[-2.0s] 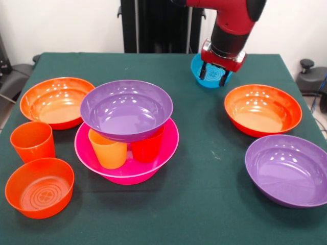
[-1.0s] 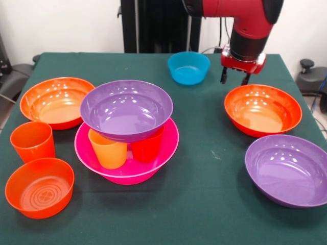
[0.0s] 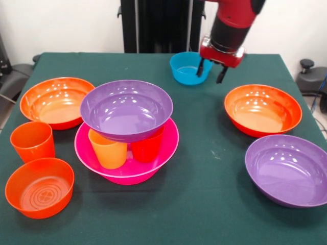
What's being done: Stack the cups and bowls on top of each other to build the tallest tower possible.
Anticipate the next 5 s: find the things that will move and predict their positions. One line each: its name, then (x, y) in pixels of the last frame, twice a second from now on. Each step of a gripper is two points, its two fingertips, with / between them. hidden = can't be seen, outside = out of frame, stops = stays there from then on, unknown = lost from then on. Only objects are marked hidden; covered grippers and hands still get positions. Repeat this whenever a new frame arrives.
blue plastic bowl: (191, 68) (191, 68) (191, 68) (191, 68) (191, 67) (190, 66) (187, 67) (180, 70) (175, 72) stops
gripper: (217, 83)/(203, 78) (202, 83)/(188, 77) (205, 74)/(191, 69) (206, 68)/(192, 63) (211, 79)/(196, 75) (214, 82)/(200, 79) (218, 81)/(203, 78) (221, 79)/(206, 76) (208, 76)/(193, 72) (194, 72)/(180, 68) (191, 73)/(177, 68)

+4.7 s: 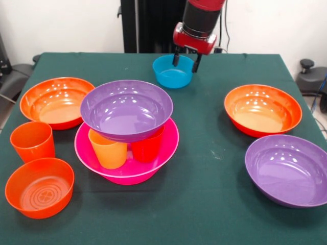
gripper: (192, 72)/(178, 67) (192, 74)/(178, 69) (195, 74)/(181, 70) (195, 74)/(181, 70) (196, 75)/(182, 71) (196, 77)/(182, 73) (196, 77)/(181, 74) (198, 79)/(184, 76) (200, 79)/(185, 76) (199, 77)/(184, 75) (197, 78)/(182, 75)

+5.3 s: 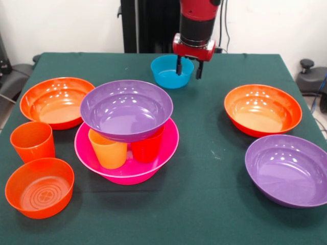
blue plastic bowl: (172, 71) (170, 71) (164, 63) (154, 46) (140, 30) (121, 13) (106, 13) (104, 48) (107, 81) (112, 98) (117, 101)
gripper: (197, 79)/(182, 76) (191, 78)/(188, 77) (185, 68)/(185, 68) (176, 48)/(176, 48) (168, 35)/(168, 35) (147, 10)/(147, 10) (138, 18)/(138, 18) (137, 60)/(137, 60) (141, 98)/(141, 98) (144, 111)/(144, 111) (150, 113)/(150, 113)

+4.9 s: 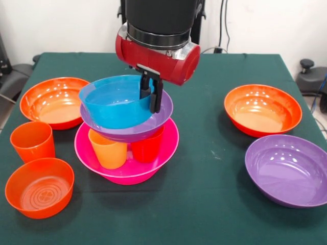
blue plastic bowl: (117, 101) (118, 100) (123, 86) (130, 77) (133, 77) (133, 81) (133, 84) (130, 85) (127, 87) stops
gripper: (149, 113)/(149, 113) (150, 111)/(150, 111) (153, 94)/(153, 94) (161, 85)/(161, 85) (162, 86)/(162, 86) (162, 91)/(162, 91) (163, 93)/(163, 93) (160, 95)/(160, 95) stops

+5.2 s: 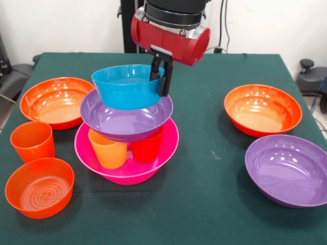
blue plastic bowl: (128, 87) (131, 90) (135, 92) (134, 89) (127, 84) (120, 79) (119, 79) (117, 79) (116, 80) (116, 82) (124, 87)
gripper: (158, 96)/(158, 96) (159, 97)/(159, 97) (162, 101)/(162, 101) (162, 99)/(162, 99) (153, 93)/(153, 93) (145, 89)/(145, 89) (143, 88)/(143, 88) (142, 89)/(142, 89) (141, 89)/(141, 89) (140, 91)/(140, 91) (149, 95)/(149, 95)

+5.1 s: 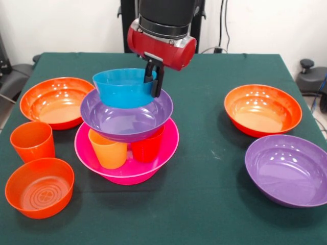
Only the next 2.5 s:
blue plastic bowl: (125, 88) (129, 92) (136, 120) (133, 116) stops
gripper: (150, 96)/(150, 96) (156, 100)/(156, 100) (162, 106)/(145, 99) (163, 104)/(140, 95) (162, 104)/(138, 95) (162, 103)/(139, 93)

